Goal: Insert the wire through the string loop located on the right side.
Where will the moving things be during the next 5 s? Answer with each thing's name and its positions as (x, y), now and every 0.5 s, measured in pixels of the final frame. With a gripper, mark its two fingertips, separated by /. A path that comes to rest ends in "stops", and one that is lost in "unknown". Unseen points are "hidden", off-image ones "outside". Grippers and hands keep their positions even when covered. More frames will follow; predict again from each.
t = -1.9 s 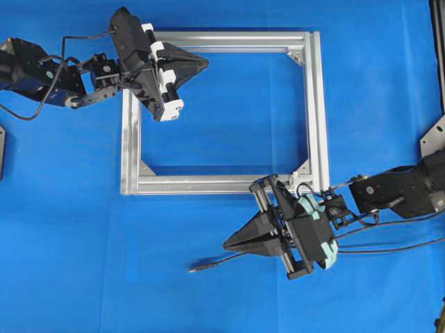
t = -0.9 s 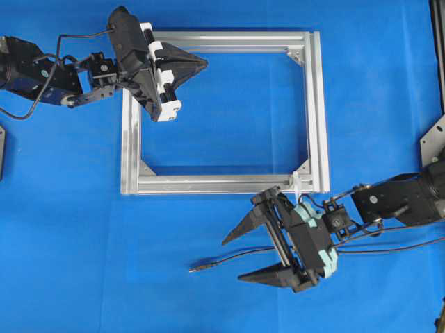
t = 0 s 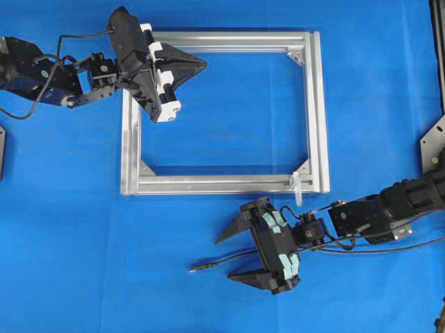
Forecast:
thin black wire with plug: (317, 251) (317, 251) (316, 249) (315, 249) (314, 249) (314, 249) (314, 249) (320, 247) (341, 235) (369, 217) (381, 207)
robot's right gripper: (229, 286)/(216, 241) (225, 271)/(220, 254) (225, 262)/(225, 262) (224, 265)/(224, 264) (225, 266)/(224, 265) (225, 266)/(224, 265) (225, 266)/(224, 265) (225, 266)/(225, 265) (283, 254)/(283, 253) (349, 224)/(349, 223) (361, 219)/(360, 218)

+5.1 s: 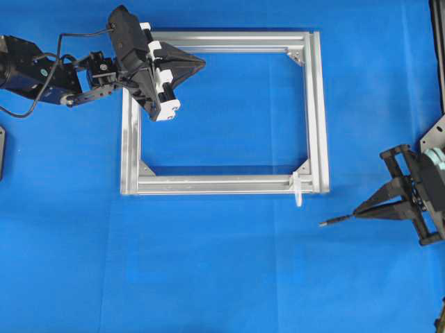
thin black wire with plug: (381, 207) (378, 183) (378, 183) (378, 183) (378, 183) (377, 183) (373, 184) (369, 185) (364, 186) (359, 186) (355, 187)
robot's left gripper: (203, 62)/(204, 65) (203, 62)/(204, 65) (203, 62)/(204, 65) (203, 62)/(204, 65) (203, 62)/(204, 65) (203, 62)/(204, 65) (203, 62)/(204, 65) (203, 62)/(204, 65) (205, 66)/(206, 69) (211, 112)/(212, 115) (208, 186)/(208, 189)
robot's right gripper: (360, 217)/(359, 216) (350, 188)/(350, 187) (350, 188)/(350, 187) (350, 188)/(350, 187) (350, 188)/(350, 187) (350, 188)/(350, 187) (350, 188)/(350, 187) (328, 191)/(328, 190) (302, 192)/(302, 191) stops

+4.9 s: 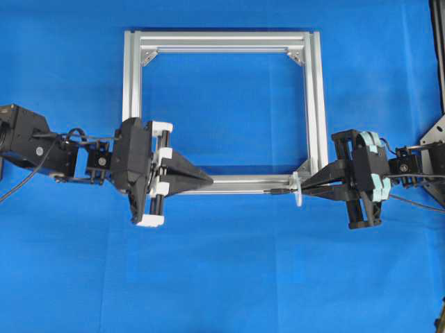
robot's left gripper: (209, 181)/(209, 184) (227, 184)/(226, 187) (282, 179)/(282, 182) (285, 171)/(285, 197) (286, 167)/(285, 210) (285, 175)/(284, 216) (285, 175)/(284, 216) (285, 176)/(284, 215) (287, 190)/(287, 197) stops
robot's right gripper: (302, 191)/(302, 190) (302, 192)/(302, 191) (302, 192)/(302, 191) (302, 192)/(302, 191) (302, 191)/(302, 190) (302, 192)/(302, 191) (302, 191)/(302, 191) (302, 192)/(302, 191) (302, 191)/(302, 191) (303, 193)/(303, 190) (308, 215)/(302, 169)

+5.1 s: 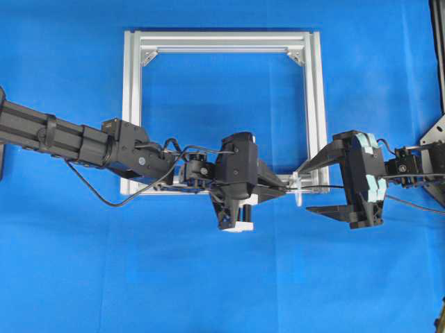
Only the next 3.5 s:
thin black wire with plug: (353, 189) (326, 190) (292, 191) (276, 189) (278, 187) stops
robot's left gripper: (285, 189)/(285, 196) (231, 182)/(231, 189) (152, 171)/(151, 178) (117, 167)/(116, 174) (113, 154)/(109, 187) (112, 150)/(107, 190) (119, 143)/(111, 188) (117, 140)/(110, 185)
robot's right gripper: (308, 215)/(302, 169) (308, 215)/(302, 169) (308, 215)/(302, 169) (309, 215)/(303, 169) (308, 215)/(302, 169) (308, 216)/(302, 169) (321, 196)/(316, 144) (322, 196)/(317, 144)

